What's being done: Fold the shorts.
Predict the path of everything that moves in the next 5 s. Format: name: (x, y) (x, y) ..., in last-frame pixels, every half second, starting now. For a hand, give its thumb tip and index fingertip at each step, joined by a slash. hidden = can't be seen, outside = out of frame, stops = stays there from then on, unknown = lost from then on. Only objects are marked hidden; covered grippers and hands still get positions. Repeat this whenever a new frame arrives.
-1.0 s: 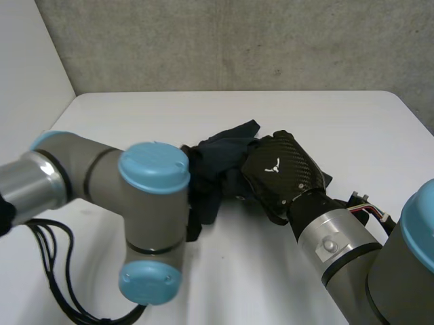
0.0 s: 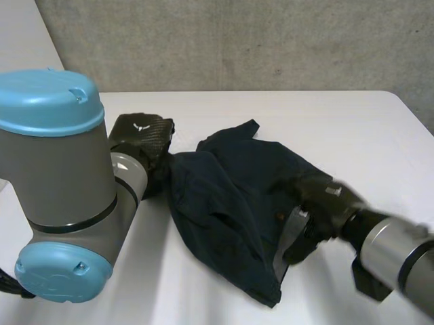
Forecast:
dark navy shorts: (241, 203) (237, 198) (231, 161) (223, 90) (231, 43) (219, 103) (212, 186) (212, 234) (212, 234) (211, 233) (210, 229)
left robot hand: (166, 173)/(171, 149) (175, 141)/(182, 122) (146, 113)/(154, 92) (102, 71)/(111, 47) outside (166, 196)/(170, 176) (139, 245)/(151, 220) (141, 209)/(165, 147) (159, 187)/(178, 149) (157, 183)/(167, 161) (146, 191)/(154, 157)
right robot hand: (288, 259)/(275, 188) (260, 306)/(262, 243) (317, 186)/(308, 155) (380, 64)/(366, 37) outside (273, 179)/(262, 161) (288, 220)/(275, 202) (304, 276)/(290, 254) (302, 278)/(287, 254) (302, 278)/(286, 255) (304, 274)/(289, 251)

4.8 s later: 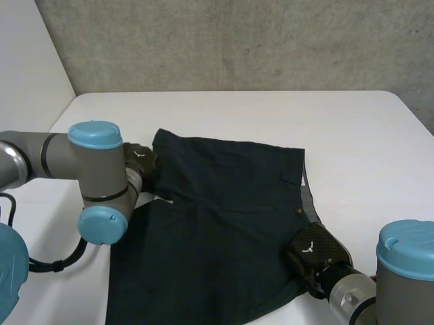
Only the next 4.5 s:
dark navy shorts: (210, 231) (210, 227) (212, 223) (224, 216) (245, 204) (249, 190) (248, 187) (260, 191) (236, 194) (216, 196)
left robot hand: (149, 188)/(155, 168) (140, 194)/(153, 140) (139, 261)/(151, 224) (146, 261)/(157, 229) (163, 174)/(174, 132) (173, 145)/(185, 96) (167, 188)/(173, 138) (162, 201)/(167, 139) (151, 186)/(155, 120) (144, 175)/(146, 108)
right robot hand: (302, 279)/(287, 256) (307, 267)/(292, 244) (313, 266)/(298, 240) (321, 247)/(307, 221) (328, 203)/(315, 178) (326, 162)/(314, 124) (327, 207)/(318, 172) (353, 198)/(343, 169) (271, 196)/(243, 154) (205, 198)/(163, 146)

